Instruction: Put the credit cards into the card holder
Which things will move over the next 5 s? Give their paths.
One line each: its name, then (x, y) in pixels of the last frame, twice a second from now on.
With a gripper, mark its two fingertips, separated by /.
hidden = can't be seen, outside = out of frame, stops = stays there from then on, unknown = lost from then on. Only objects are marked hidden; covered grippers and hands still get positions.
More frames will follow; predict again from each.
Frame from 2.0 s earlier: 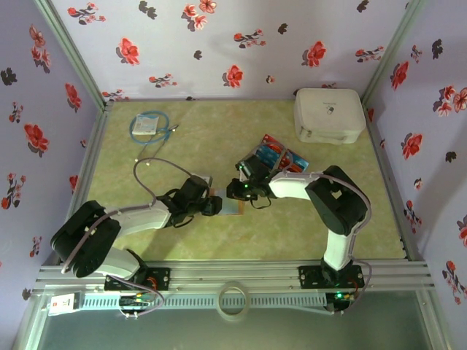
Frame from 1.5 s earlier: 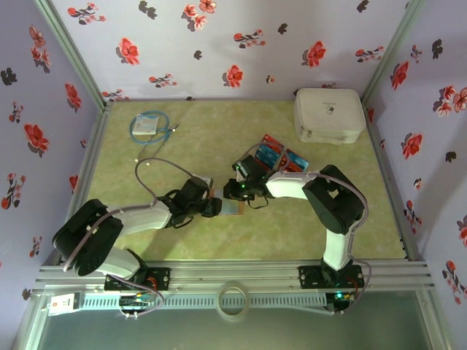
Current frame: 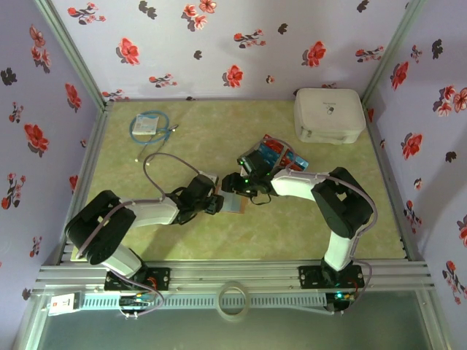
robot's left gripper: (209, 197)/(220, 200) (202, 198)/(219, 202) (187, 189)/(211, 191) (182, 194)/(206, 196) (181, 196)/(205, 198) (181, 200)/(205, 203) (181, 195)/(206, 198) (181, 192)/(206, 193) stops
robot's right gripper: (224, 187)/(235, 190) (217, 184)/(227, 188) (203, 185)/(213, 188) (203, 186)/(213, 190) (218, 186)/(229, 189) (234, 182)/(246, 182) (249, 164)/(260, 160) (255, 167)/(264, 163) stops

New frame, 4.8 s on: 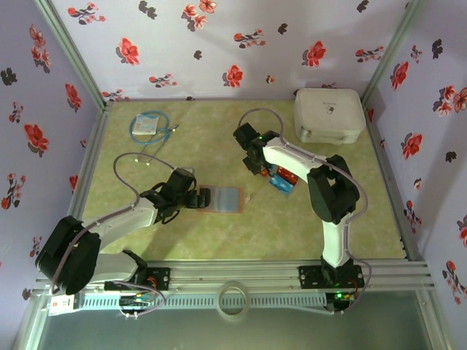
red VIP card: (260, 166) hidden hidden hidden (241, 174) (247, 175) (252, 175) (253, 174) (254, 174) (248, 178) (240, 183)
robot's left gripper: (180, 193)/(205, 194) (181, 194)/(205, 194) (181, 193)/(206, 194) (181, 194)/(205, 195) (179, 195)/(204, 195) (182, 195)/(206, 197) (193, 196)/(218, 199) (204, 200)/(228, 204) (192, 196)/(217, 198) (182, 190)/(208, 194) (185, 191)/(210, 196)
robot's right gripper: (258, 167)/(266, 162) (258, 168)/(264, 164) (259, 166)/(260, 165) (256, 164)/(256, 164) (247, 161)/(247, 161) (248, 180)/(248, 180) (265, 176)/(265, 176) (268, 177)/(268, 177) (263, 175)/(263, 175) (246, 180)/(246, 180) (242, 185)/(242, 185)

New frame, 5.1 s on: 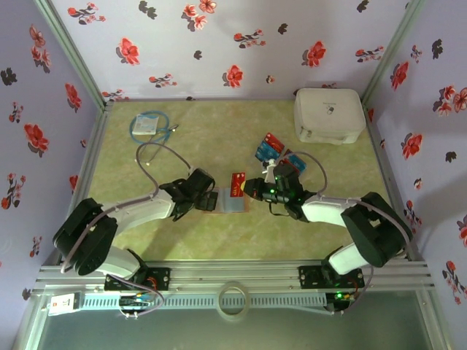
red VIP card: (238, 184) (236, 186) (234, 189) (231, 191) (230, 191) (228, 193) (228, 194) (228, 197) stops
robot's right gripper: (242, 186)/(242, 186) (241, 187)/(241, 187) (239, 189)/(239, 189) (236, 193)/(236, 193) (235, 193)/(235, 193) (233, 195)/(233, 195) (232, 195)/(232, 195) (233, 199)/(233, 199) stops

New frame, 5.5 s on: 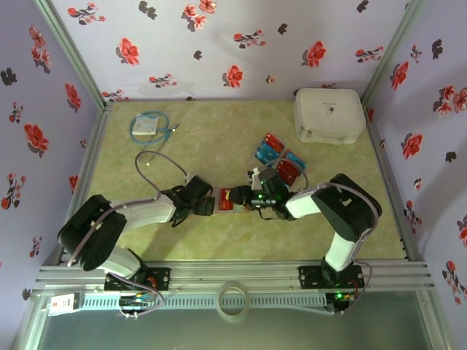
red VIP card: (227, 199) (227, 199) (227, 199) (223, 199) (220, 199) (220, 199) (218, 199) (215, 200) stops
robot's left gripper: (183, 199)/(208, 202) (183, 199)/(208, 202) (183, 199)/(208, 202) (183, 199)/(208, 202) (182, 199)/(207, 201) (171, 195)/(196, 195) (171, 199)/(196, 200) (174, 199)/(199, 200) (175, 199)/(200, 200) (171, 197)/(197, 197) (168, 194)/(194, 194)
robot's right gripper: (228, 196)/(234, 199) (234, 189)/(238, 190) (239, 195)/(239, 195) (233, 196)/(233, 196) (229, 197)/(229, 197) (230, 195)/(230, 195) (229, 197)/(229, 197) (224, 198)/(224, 198) (219, 199)/(219, 199) (224, 191)/(225, 191) (237, 191)/(239, 191)

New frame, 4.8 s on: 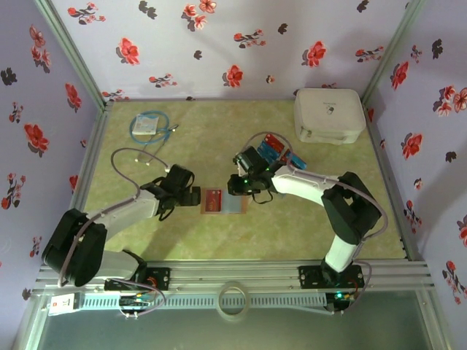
robot's left gripper: (168, 194)/(194, 194) (176, 195)/(202, 195) (191, 198)/(216, 200) (196, 199)/(220, 202) (200, 199)/(224, 203) (199, 200)/(223, 205) (199, 200)/(223, 205) (199, 200)/(223, 205) (198, 198)/(222, 202) (173, 191)/(199, 190) (171, 196)/(196, 195)
robot's right gripper: (231, 190)/(234, 190) (239, 190)/(239, 190) (237, 194)/(237, 194) (234, 195)/(234, 195) (233, 194)/(233, 194) (231, 192)/(235, 192) (232, 189)/(239, 190) (231, 191)/(237, 192) (227, 191)/(232, 192) (205, 189)/(213, 190) (201, 191)/(209, 192)

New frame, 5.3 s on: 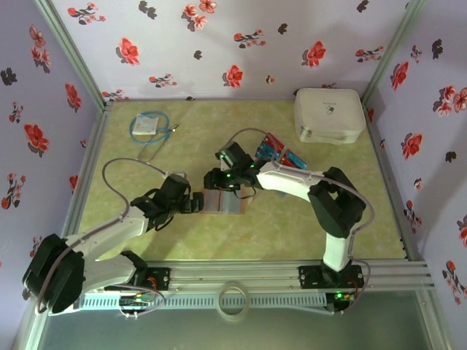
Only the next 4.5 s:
blue credit card: (277, 184) (277, 184) (277, 184) (277, 184) (276, 184) hidden hidden (274, 176) (273, 178) (271, 179)
robot's left gripper: (173, 198)/(198, 197) (177, 197)/(202, 198) (179, 197)/(203, 198) (179, 198)/(203, 199) (179, 198)/(204, 199) (179, 198)/(204, 199) (189, 199)/(213, 201) (199, 200)/(223, 203) (206, 202)/(230, 205) (199, 200)/(224, 202)
robot's right gripper: (207, 185)/(216, 186) (249, 181)/(259, 180) (276, 183)/(285, 180) (279, 186)/(285, 183) (277, 183)/(280, 182) (275, 177)/(275, 177) (271, 175)/(271, 175) (278, 174)/(278, 174) (277, 177)/(277, 177) (275, 179)/(275, 179)

